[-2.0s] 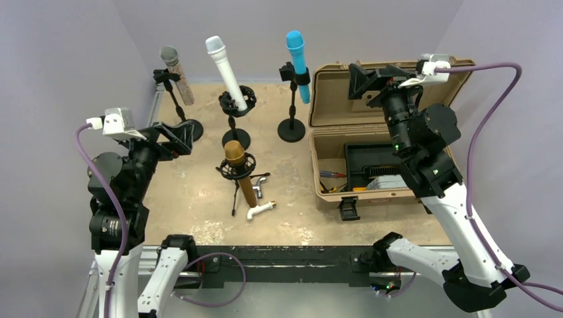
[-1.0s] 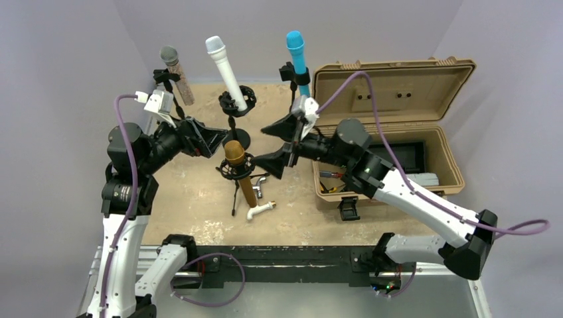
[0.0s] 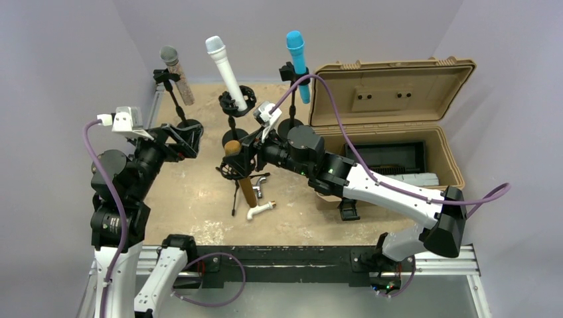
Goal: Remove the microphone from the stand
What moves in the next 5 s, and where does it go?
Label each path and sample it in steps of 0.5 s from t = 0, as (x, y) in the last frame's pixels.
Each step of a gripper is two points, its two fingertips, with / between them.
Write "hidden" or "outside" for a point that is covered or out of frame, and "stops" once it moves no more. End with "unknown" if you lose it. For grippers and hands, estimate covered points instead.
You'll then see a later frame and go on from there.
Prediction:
gold microphone: (241, 171) (241, 171) (239, 164) (239, 137) (242, 112) (234, 117) (220, 133) (218, 135) (217, 130) (241, 133) (271, 153)
robot's left gripper: (172, 125)/(200, 124) (172, 125)/(201, 124) (172, 125)/(201, 124) (174, 125)/(203, 125) (195, 123)/(220, 133) (223, 128)/(237, 148) (226, 134)/(234, 145) (226, 138)/(231, 146) (224, 132)/(230, 138) (237, 135)/(243, 140) (278, 156)/(287, 156)
robot's right gripper: (224, 157)/(238, 141) (222, 155)/(236, 141) (224, 154)/(234, 144) (223, 117)/(235, 107) (246, 79)/(261, 69) (225, 100)/(236, 87) (209, 116)/(218, 103) (209, 113)/(218, 101) (226, 110)/(246, 88) (243, 107)/(264, 86) (313, 98)/(332, 84)

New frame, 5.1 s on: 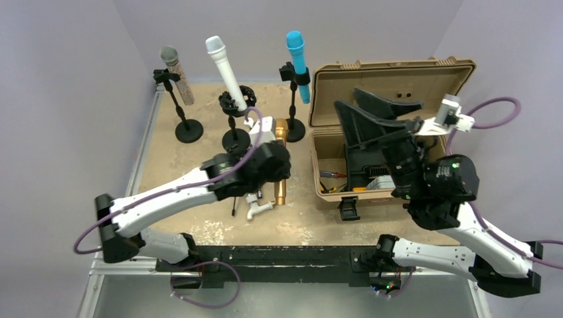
gold microphone: (281, 160) (288, 183) (294, 189) (297, 194) stops
robot's left gripper: (279, 165)/(289, 164) (283, 187)/(292, 185) (287, 193)/(298, 190) (284, 191)/(305, 188) (307, 173)/(328, 182) (230, 131)/(255, 147) (172, 123)/(206, 130) (159, 130)/(193, 134) (178, 131)/(211, 138) (169, 132)/(202, 138) (167, 133)/(199, 138)
robot's right gripper: (335, 98)/(352, 87) (358, 97)/(373, 89) (363, 98)/(377, 91) (345, 100)/(362, 93) (323, 108)/(349, 105) (287, 124)/(314, 114) (249, 169)/(267, 149) (235, 173)/(249, 152) (232, 172)/(245, 152) (225, 167)/(236, 149) (218, 159)/(230, 146)

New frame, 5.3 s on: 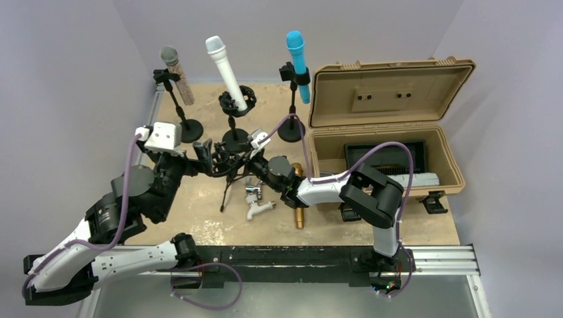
black tripod stand with shock mount: (228, 170) (230, 169) (230, 169) (230, 167) (225, 164) (221, 170) (215, 182) (215, 198) (220, 194) (216, 184) (216, 184)
robot's left gripper: (177, 133)/(211, 139) (178, 159)/(211, 151) (199, 184)/(218, 165) (218, 170)/(221, 164) (207, 165)/(209, 164) (205, 169)/(207, 168) (200, 179)/(203, 178) (203, 183)/(205, 181) (204, 185)/(207, 183) (164, 185)/(190, 174) (160, 174)/(191, 168)
robot's right gripper: (220, 158)/(237, 145) (232, 159)/(252, 143) (236, 159)/(257, 144) (237, 157)/(258, 143) (239, 160)/(260, 145) (238, 161)/(259, 146) (235, 165)/(254, 149) (234, 166)/(253, 150) (234, 166)/(253, 150) (232, 165)/(251, 148) (233, 182)/(247, 163)

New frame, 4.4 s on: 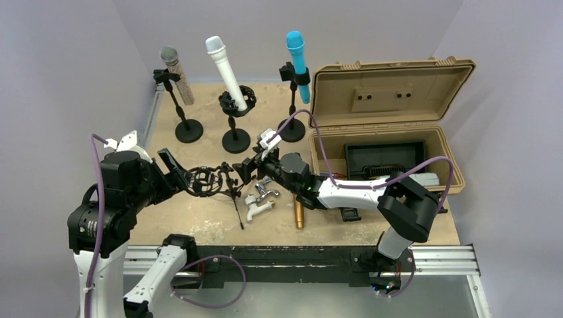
black tripod stand with shock mount: (216, 184) (216, 184) (216, 184) (216, 184) (216, 184) (214, 182) (213, 182) (213, 182) (213, 182) (204, 176) (206, 168)
robot's left gripper: (167, 185)/(191, 174) (158, 175)/(189, 169) (173, 171)/(202, 170) (171, 158)/(201, 158) (165, 156)/(196, 156) (161, 158)/(192, 157) (159, 161)/(190, 159) stops
robot's right gripper: (233, 165)/(252, 149) (234, 179)/(250, 161) (228, 187)/(235, 170) (230, 185)/(236, 173) (229, 185)/(234, 176) (230, 182)/(233, 178) (225, 188)/(233, 178) (229, 187)/(238, 174) (229, 188)/(233, 183) (225, 183)/(227, 179) (230, 177)/(233, 173)

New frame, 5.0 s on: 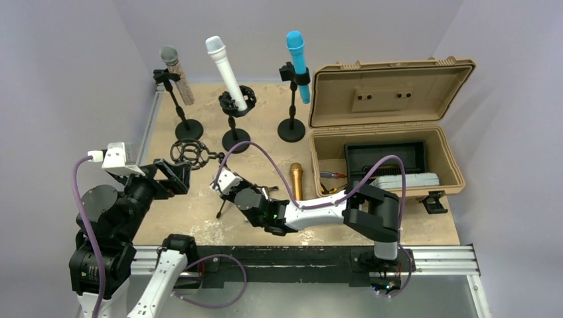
black tripod stand with shock mount: (207, 167) (213, 173) (215, 175) (215, 175) (215, 171) (216, 169) (199, 173) (173, 187) (153, 198) stops
robot's left gripper: (158, 163)/(190, 161) (159, 164)/(190, 162) (184, 165)/(209, 161) (222, 179)/(241, 176) (217, 181)/(233, 176) (217, 176)/(234, 171) (213, 174)/(221, 170) (175, 185)/(181, 179) (157, 194)/(160, 188) (151, 203)/(168, 181) (166, 199)/(188, 176)
robot's right gripper: (230, 176)/(234, 173) (222, 175)/(235, 163) (227, 168)/(239, 155) (243, 163)/(257, 151) (257, 158)/(272, 147) (259, 159)/(274, 148) (260, 158)/(275, 147) (260, 159)/(276, 148) (264, 159)/(280, 146) (266, 161)/(281, 148) (255, 156)/(271, 144)

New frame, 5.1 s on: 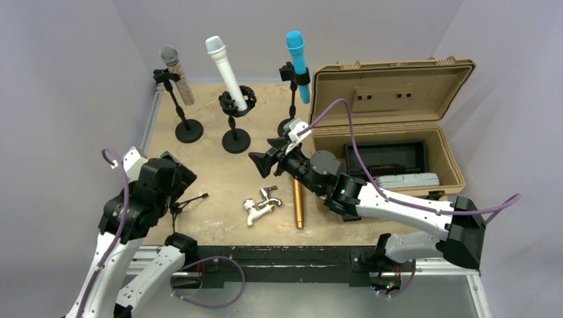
white microphone: (226, 72) (226, 72) (226, 72) (227, 68) (239, 48) (283, 59) (276, 153) (275, 190) (282, 199) stops
robot's left gripper: (167, 194)/(190, 172) (170, 150)/(199, 142) (170, 145)/(201, 143) (166, 146)/(196, 144) (168, 145)/(198, 143) (171, 145)/(200, 142) (176, 144)/(205, 141) (175, 144)/(205, 142) (174, 144)/(203, 142) (176, 144)/(205, 142) (180, 143)/(209, 141)
robot's right gripper: (250, 153)/(267, 140) (224, 113)/(245, 101) (216, 72)/(240, 63) (221, 75)/(232, 70) (222, 44)/(233, 40) (274, 46)/(286, 43) (266, 154)/(273, 151) (271, 187)/(279, 187) (279, 197)/(287, 196) (278, 194)/(291, 194) (268, 175)/(284, 174)

